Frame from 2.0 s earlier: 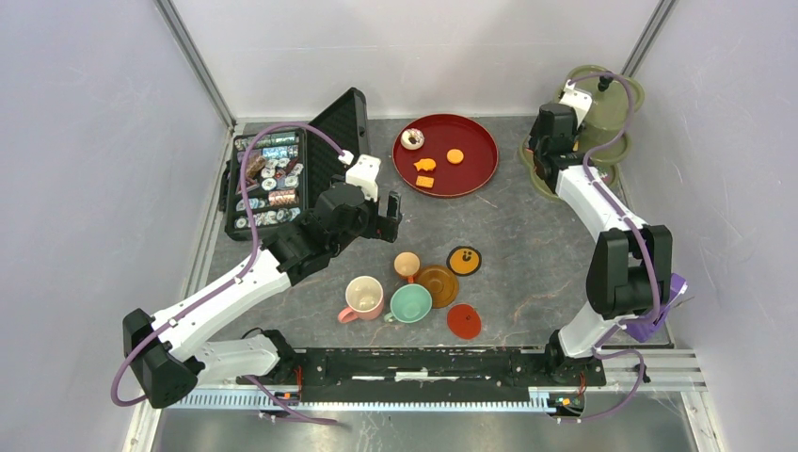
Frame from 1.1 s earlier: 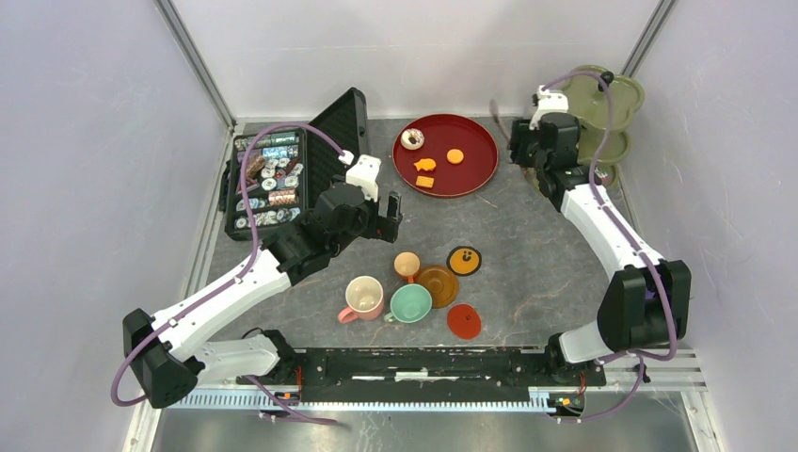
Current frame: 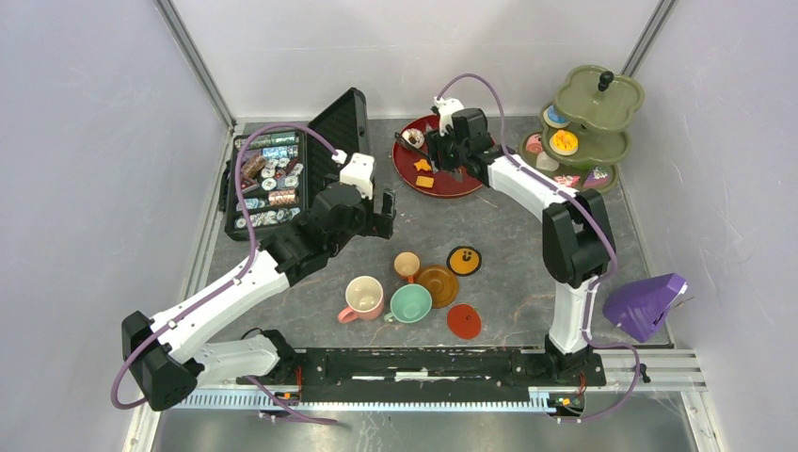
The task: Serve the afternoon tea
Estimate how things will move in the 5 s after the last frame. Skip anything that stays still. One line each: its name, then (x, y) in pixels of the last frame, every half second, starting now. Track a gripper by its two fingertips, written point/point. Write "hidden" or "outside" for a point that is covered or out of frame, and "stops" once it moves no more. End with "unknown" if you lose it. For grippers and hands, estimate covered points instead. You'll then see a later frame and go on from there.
metal tongs: (426, 154) (431, 157) (431, 155) (464, 169) hidden hidden (614, 181) (603, 174) (605, 176) (597, 187) (492, 195)
white sprinkled donut: (413, 139) (414, 138) (416, 137) (447, 148) hidden hidden (619, 150) (606, 146) stops
robot's right gripper: (429, 160)/(447, 153) (427, 165)/(443, 159) (432, 160)/(443, 156) (467, 180)/(478, 175) (558, 211)/(572, 210) (608, 196)/(623, 200) (605, 181)/(618, 186) (598, 176)/(612, 181) (602, 174)/(623, 181) (589, 186)/(612, 190) (493, 205)/(510, 195)

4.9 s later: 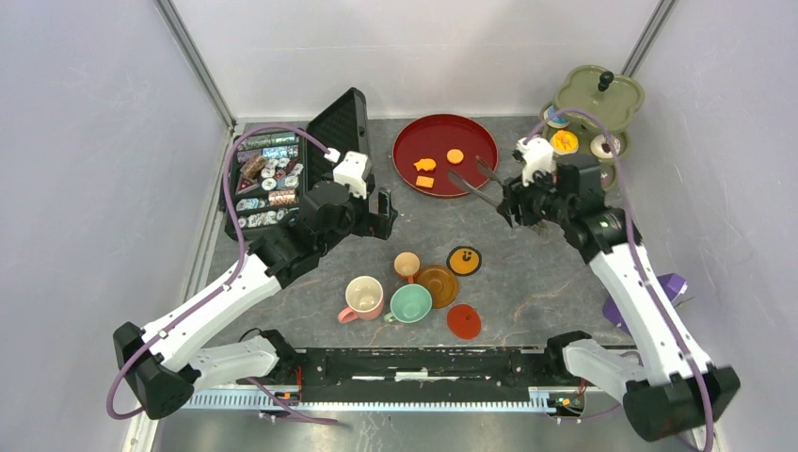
metal tongs: (494, 196) (480, 185) (472, 176) (470, 167) (491, 134) (583, 101) (587, 124) (591, 107) (512, 143) (445, 175) (438, 179)
round orange cookie: (455, 156) (455, 156) (455, 156) (457, 153) (480, 108) (575, 71) (580, 95) (574, 102) stops
robot's right gripper: (498, 207)/(515, 197) (479, 192)/(495, 188) (468, 181)/(484, 178) (467, 172)/(477, 170) (490, 135)/(501, 133) (582, 104)/(594, 106) (584, 125)/(596, 127) (585, 112)/(608, 114) (463, 137)/(481, 131) (439, 176)/(457, 170) (436, 186)/(454, 181)

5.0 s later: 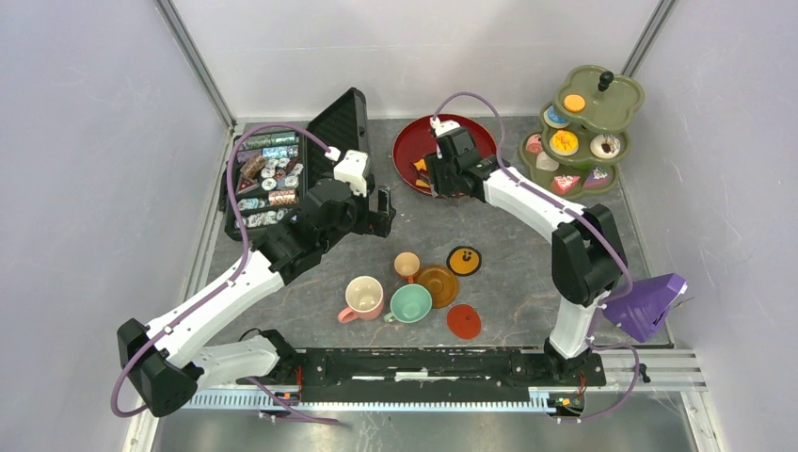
metal tongs: (438, 180) (435, 185) (436, 185) (465, 164) (591, 123) (648, 122) (633, 120) (631, 118) (638, 93) (503, 111) (459, 168)
fish-shaped orange cookie: (425, 165) (425, 165) (426, 164) (453, 143) (592, 80) (649, 92) (631, 91) (627, 91) (621, 91) stops
robot's right gripper: (435, 187)/(453, 182) (434, 191)/(451, 187) (435, 189)/(447, 186) (461, 166)/(472, 164) (583, 120)/(597, 122) (644, 124)/(657, 129) (630, 122)/(642, 126) (627, 118)/(643, 124) (632, 103)/(651, 109) (494, 106)/(510, 100) (456, 178)/(467, 169)

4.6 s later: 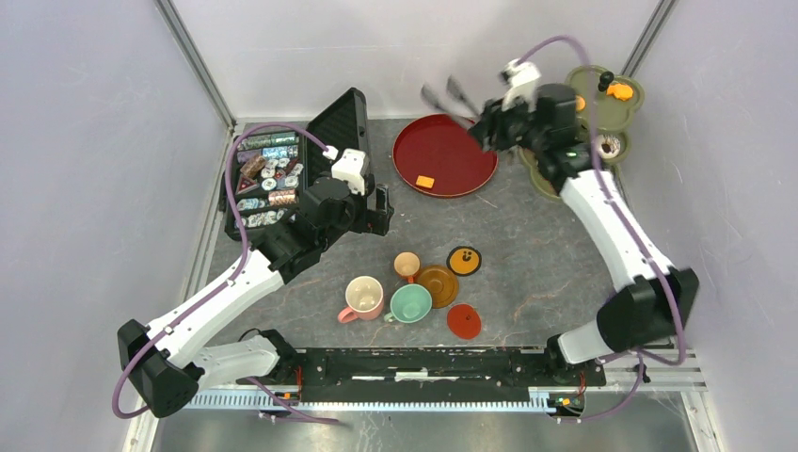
metal tongs: (470, 117) (458, 174) (461, 187) (458, 188) (458, 189) (456, 187) (491, 139) (617, 118) (629, 147) (616, 145) (610, 146)
rectangular orange biscuit: (425, 181) (425, 181) (425, 181) (426, 180) (429, 175) (428, 170) (468, 103) (631, 71) (640, 107) (623, 105) (614, 107)
robot's right gripper: (469, 130)/(484, 123) (461, 181)/(472, 172) (462, 196)/(472, 187) (460, 195)/(469, 186) (457, 194)/(465, 187) (459, 195)/(464, 191) (494, 143)/(501, 140) (608, 141)/(618, 143) (622, 152)/(631, 154) (613, 149)/(622, 152) (607, 151)/(616, 153)

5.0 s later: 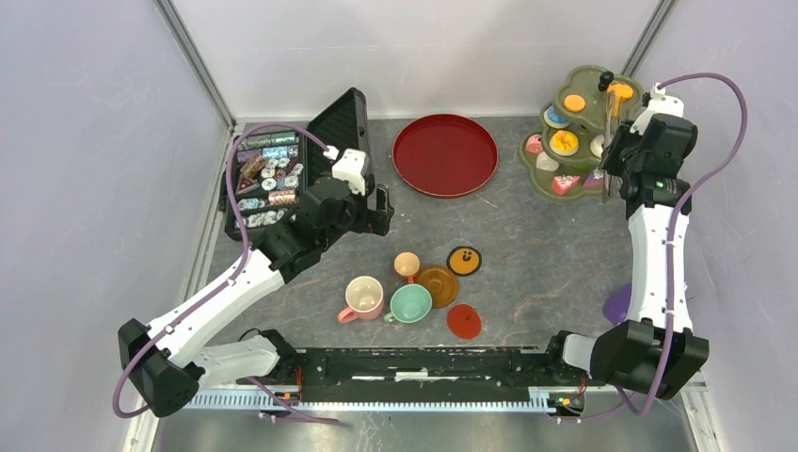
metal tongs: (610, 146) (613, 145) (625, 136) (588, 106) (526, 129) (471, 161) (446, 178) stops
robot's right gripper: (607, 151)/(616, 154) (604, 152)/(620, 156) (612, 147)/(630, 151) (588, 111)/(606, 110) (450, 162)/(461, 157) (443, 181)/(457, 175) (450, 187)/(476, 175) (435, 247)/(461, 230) (442, 261)/(467, 251) (490, 253)/(518, 251) (538, 248)/(566, 253)

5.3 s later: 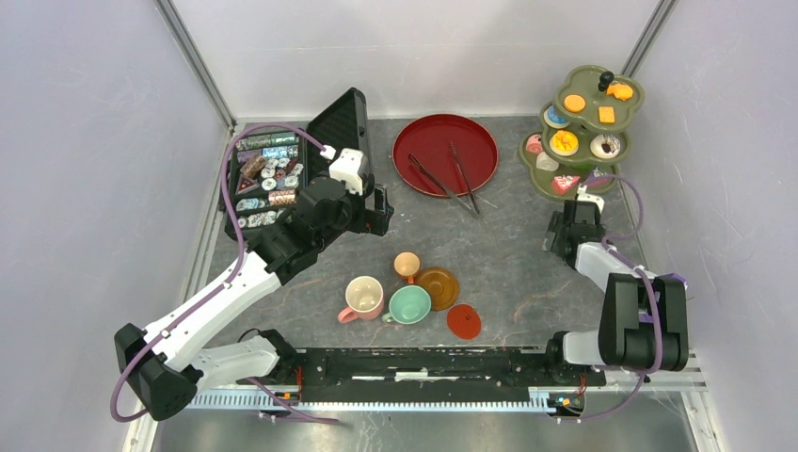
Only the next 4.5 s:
small orange cup: (407, 266) (407, 266) (407, 266) (407, 266) (407, 266) (411, 258) (486, 216) (560, 206) (585, 227) (586, 226)
robot's right gripper: (554, 246)/(581, 254) (567, 231)/(591, 243) (568, 212)/(599, 225) (450, 234)/(477, 227) (407, 261)/(426, 253) (415, 255)/(415, 255) (503, 193)/(503, 193) (599, 215)/(599, 215) (601, 234)/(601, 234) (601, 230)/(601, 230)

